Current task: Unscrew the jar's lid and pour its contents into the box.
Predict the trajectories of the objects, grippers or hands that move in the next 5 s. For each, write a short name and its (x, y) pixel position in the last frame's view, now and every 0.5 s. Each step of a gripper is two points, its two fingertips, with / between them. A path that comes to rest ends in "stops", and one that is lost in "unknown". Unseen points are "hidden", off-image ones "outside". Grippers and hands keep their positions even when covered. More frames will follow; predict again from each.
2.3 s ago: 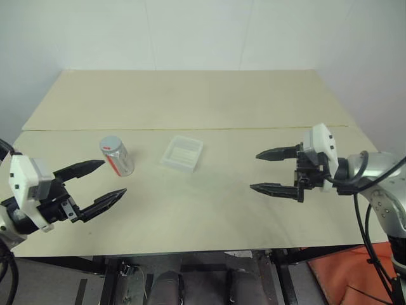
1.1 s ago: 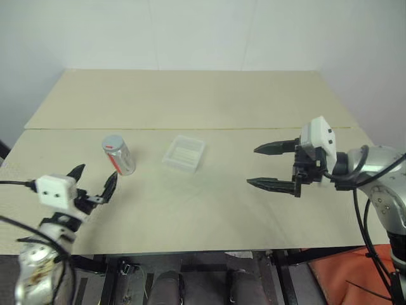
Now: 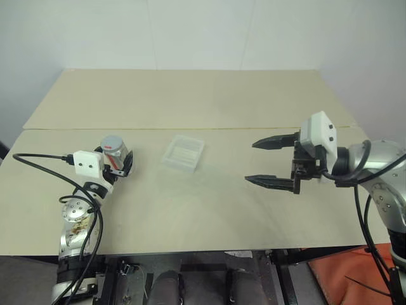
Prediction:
silver jar with red stripe: (118, 157) (123, 152) (128, 146) (143, 149) (159, 151) (172, 153) (169, 156) (167, 162) (165, 167) (163, 159) (164, 154)
gray lid with red arrow: (112, 144) (115, 138) (119, 130) (136, 133) (154, 136) (169, 137) (166, 141) (163, 148) (161, 153) (159, 144) (159, 138)
left gripper: (103, 146)/(133, 151) (112, 139)/(137, 144) (122, 133)/(142, 140) (143, 135)/(157, 148) (162, 137)/(171, 153) (178, 137)/(183, 158) (177, 141)/(181, 161) (176, 148)/(180, 169) (175, 152)/(179, 176) (171, 143)/(177, 164) (168, 139)/(176, 157)
right gripper: (252, 146)/(244, 178) (246, 140)/(238, 173) (240, 134)/(231, 166) (218, 122)/(207, 152) (191, 121)/(177, 148) (171, 120)/(154, 145) (163, 126)/(153, 149) (155, 135)/(155, 160) (150, 137)/(163, 168) (166, 119)/(167, 150) (169, 111)/(157, 142)

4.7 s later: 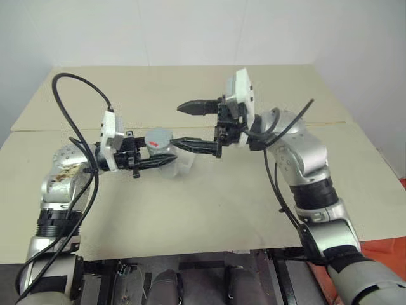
right gripper: (177, 109)/(169, 141) (163, 112)/(149, 143) (156, 115)/(140, 144) (155, 121)/(142, 151) (165, 121)/(153, 150) (186, 116)/(173, 142) (194, 112)/(181, 139) (164, 116)/(148, 145) (159, 118)/(144, 145) (169, 118)/(156, 145) (192, 111)/(177, 135)

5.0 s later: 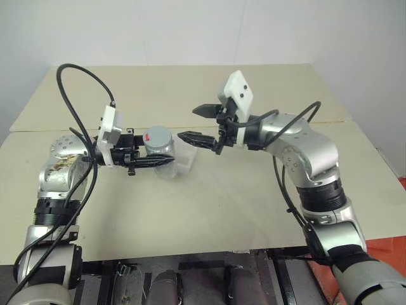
silver jar with red stripe: (162, 154) (164, 155) (167, 157) (169, 158) (169, 159) (167, 167) (163, 166) (151, 147) (154, 131) (166, 93) (171, 104)
gray lid with red arrow: (157, 138) (160, 139) (163, 141) (166, 143) (165, 143) (169, 125) (201, 126) (233, 157) stops
left gripper: (168, 140)/(174, 159) (170, 141)/(177, 160) (173, 143)/(179, 162) (176, 144)/(181, 164) (176, 144)/(181, 164) (175, 154)/(178, 174) (171, 154)/(176, 173) (154, 135)/(166, 150) (156, 119)/(167, 135) (173, 99)/(184, 96) (177, 111)/(187, 108)
right gripper: (192, 111)/(177, 135) (186, 116)/(172, 141) (174, 121)/(161, 148) (163, 126)/(150, 155) (160, 130)/(152, 152) (165, 111)/(155, 132) (198, 114)/(187, 132) (230, 146)/(220, 157) (236, 143)/(224, 162) (230, 137)/(224, 162) (225, 134)/(219, 160)

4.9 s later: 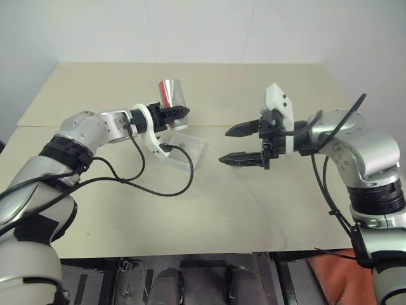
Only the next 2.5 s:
silver jar with red stripe: (174, 104) (159, 103) (146, 127) (138, 143) stops
small brown nut: (181, 146) (178, 157) stops
left gripper: (180, 112)/(190, 110) (163, 106)/(174, 99) (142, 122)/(158, 122) (128, 133)/(148, 136) (123, 141)/(152, 147) (123, 156)/(148, 166)

